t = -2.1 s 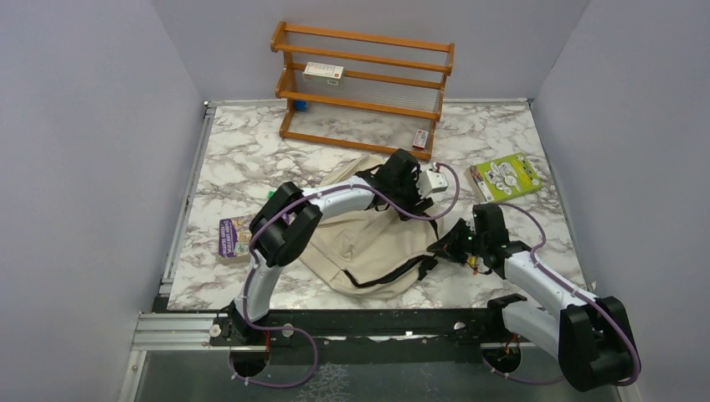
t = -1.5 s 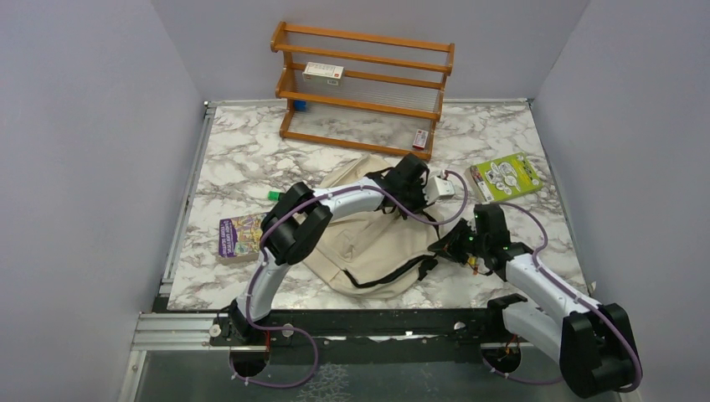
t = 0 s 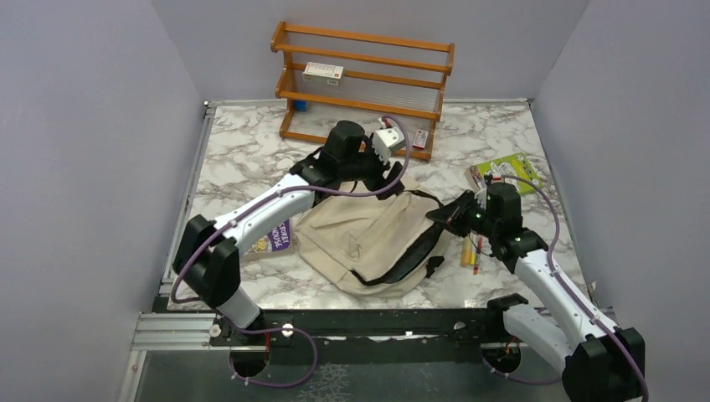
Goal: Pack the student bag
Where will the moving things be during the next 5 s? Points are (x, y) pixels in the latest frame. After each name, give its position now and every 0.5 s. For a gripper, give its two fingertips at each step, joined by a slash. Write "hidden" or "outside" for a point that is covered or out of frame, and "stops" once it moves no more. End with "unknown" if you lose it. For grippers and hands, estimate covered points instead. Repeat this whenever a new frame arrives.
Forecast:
robot's left gripper: (392, 170)/(405, 188) (409, 213)/(425, 240) (404, 224)/(408, 231) (394, 213)/(394, 213) (379, 199)/(379, 199) (337, 177)/(337, 177) (328, 204)/(330, 204) (321, 198)/(339, 196) (319, 179)/(341, 171) (301, 162)/(325, 139) (289, 163)/(314, 139)
robot's right gripper: (429, 214)/(429, 214) (423, 205)/(424, 206) (425, 204)/(426, 205) (439, 211)/(449, 221) (432, 230)/(442, 238) (440, 227)/(440, 227) (436, 228)/(437, 228) (434, 200)/(442, 205) (397, 216)/(400, 217) (351, 229)/(354, 230) (339, 230)/(343, 230)

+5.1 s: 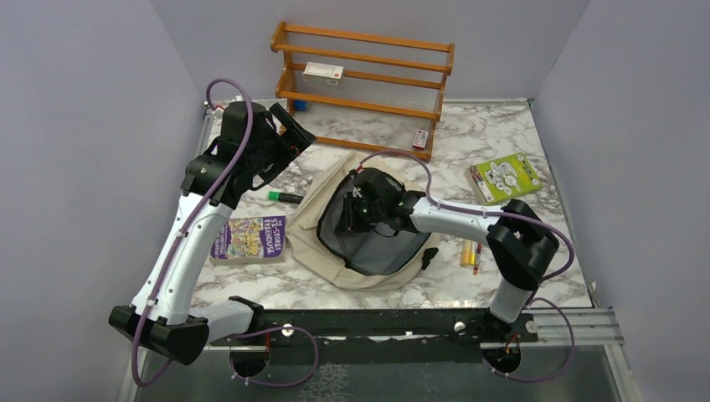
robot's left gripper: (287, 161)/(313, 137) (283, 158)/(309, 134) (279, 188)/(308, 175) (271, 204)/(302, 194) (254, 211)/(284, 197) (199, 228)/(226, 207) (198, 236)/(222, 214) (211, 245)/(232, 223) (215, 244)/(233, 223) (218, 242)/(233, 224) (207, 214)/(231, 194)
robot's right gripper: (336, 232)/(340, 232) (339, 240)/(343, 239) (362, 228)/(368, 228) (408, 205)/(419, 207) (389, 193)/(403, 193) (307, 232)/(322, 230) (274, 244)/(291, 245) (270, 242)/(286, 246) (275, 230)/(293, 234) (281, 232)/(286, 233) (284, 229)/(284, 229)

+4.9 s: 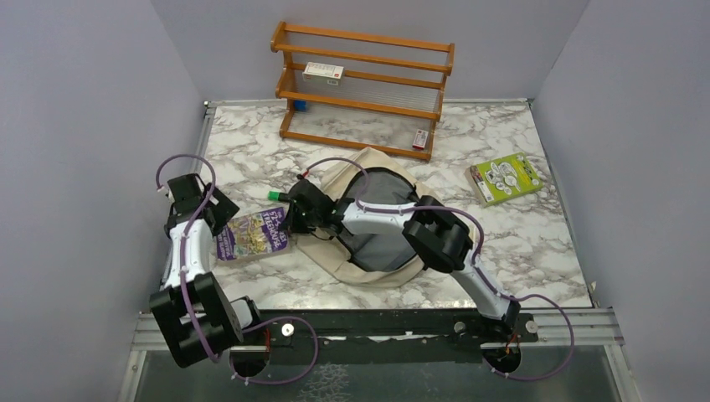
beige backpack with grey lining: (371, 220) (375, 218) (381, 216) (389, 217) (396, 219) (400, 219) stops
purple paperback book: (253, 235) (259, 236) (267, 236) (276, 235) (285, 234) (293, 229) (313, 232) (328, 241) stops
robot's left gripper: (211, 233)/(233, 212) (243, 187)/(271, 183) (259, 187)/(281, 193) (282, 199)/(299, 207) (295, 202)/(299, 205) (299, 200)/(299, 200) (308, 195)/(308, 195) (311, 199)/(312, 199) (292, 218)/(306, 216) (292, 233)/(305, 225) (294, 231)/(305, 223)
robot's right gripper: (283, 230)/(284, 230) (288, 226)/(289, 226) (295, 220)/(295, 220) (309, 216)/(309, 216) (315, 215)/(315, 215) (315, 202)/(321, 195) (332, 210)/(340, 184) (333, 198)/(342, 177) (349, 216)/(367, 208) (351, 221)/(371, 215) (344, 203)/(362, 195)

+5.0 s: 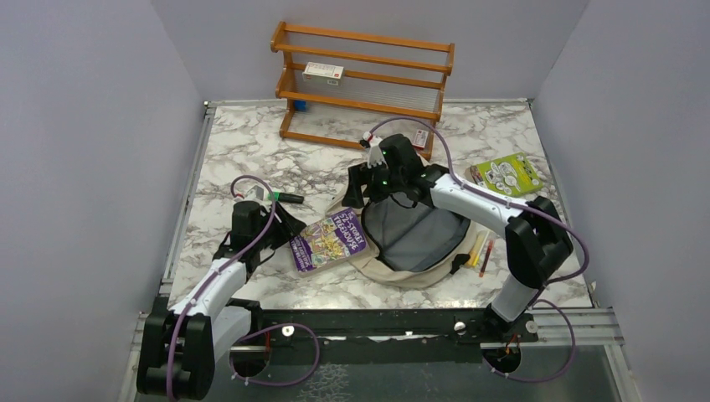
purple paperback book: (328, 241) (328, 241) (328, 242) (328, 241) (325, 240) (323, 240) (323, 240) (324, 231) (325, 223) (327, 219) (331, 221)
robot's left gripper: (294, 231)/(305, 223) (294, 230)/(305, 223) (294, 230)/(305, 223) (293, 218)/(306, 211) (305, 188)/(319, 200) (310, 197)/(322, 218) (324, 216)/(330, 233) (330, 220)/(331, 225) (334, 219)/(334, 225) (337, 212)/(337, 218) (339, 211)/(339, 217)
robot's right gripper: (343, 203)/(362, 196) (345, 219)/(363, 214) (344, 233)/(353, 231) (349, 230)/(351, 229) (348, 225)/(349, 222) (345, 228)/(345, 224) (344, 229)/(344, 224) (347, 224)/(347, 210) (366, 232)/(363, 198) (347, 232)/(349, 202) (349, 220)/(350, 214)

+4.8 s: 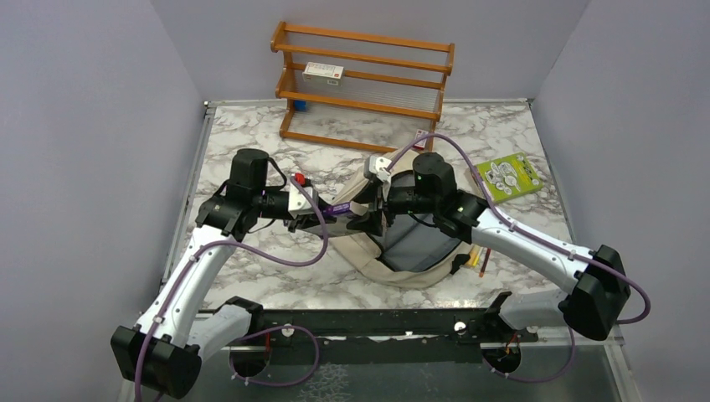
purple paperback book: (328, 218) (344, 217) (400, 184) (461, 166) (488, 169) (494, 173) (493, 174) (491, 174) (470, 188) (444, 209) (430, 207)
robot's left gripper: (338, 212)/(338, 218) (342, 203)/(341, 222) (333, 166)/(347, 189) (359, 171)/(384, 187) (400, 198)/(422, 223) (393, 208)/(409, 231) (399, 214)/(403, 221) (401, 200)/(401, 200) (397, 189)/(397, 189) (395, 188)/(395, 188) (397, 184)/(397, 184)
robot's right gripper: (347, 224)/(350, 203) (359, 221)/(361, 215) (410, 185)/(416, 184) (475, 161)/(479, 165) (493, 170)/(496, 175) (502, 172)/(506, 177) (504, 171)/(508, 176) (505, 174)/(509, 178) (483, 185)/(486, 190) (457, 213)/(460, 218) (427, 199)/(429, 203)

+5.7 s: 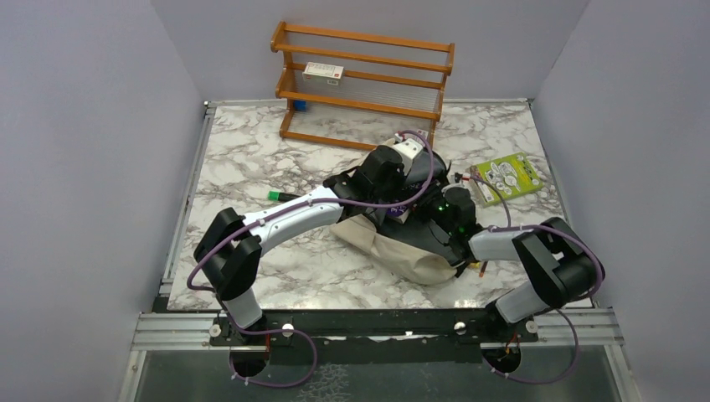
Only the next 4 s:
beige backpack with grey lining: (404, 220) (400, 217) (398, 214) (397, 214) (396, 215) (390, 219) (385, 225) stops
purple paperback book: (408, 204) (393, 200) (388, 199) (388, 199) (386, 200) (374, 207) hidden hidden hidden
robot's left gripper: (399, 184)/(399, 184) (395, 183)/(395, 183) (393, 180)/(393, 180) (389, 180)/(389, 180) (390, 186)/(390, 186) (375, 198)/(375, 198) (375, 191)/(389, 200) (396, 174)/(410, 183) (393, 187)/(407, 196)
robot's right gripper: (397, 192)/(399, 195) (381, 187)/(383, 190) (380, 188)/(393, 200) (398, 194)/(417, 207) (421, 194)/(443, 204) (427, 196)/(451, 205) (443, 174)/(468, 187) (481, 149)/(503, 166) (512, 138)/(534, 155)

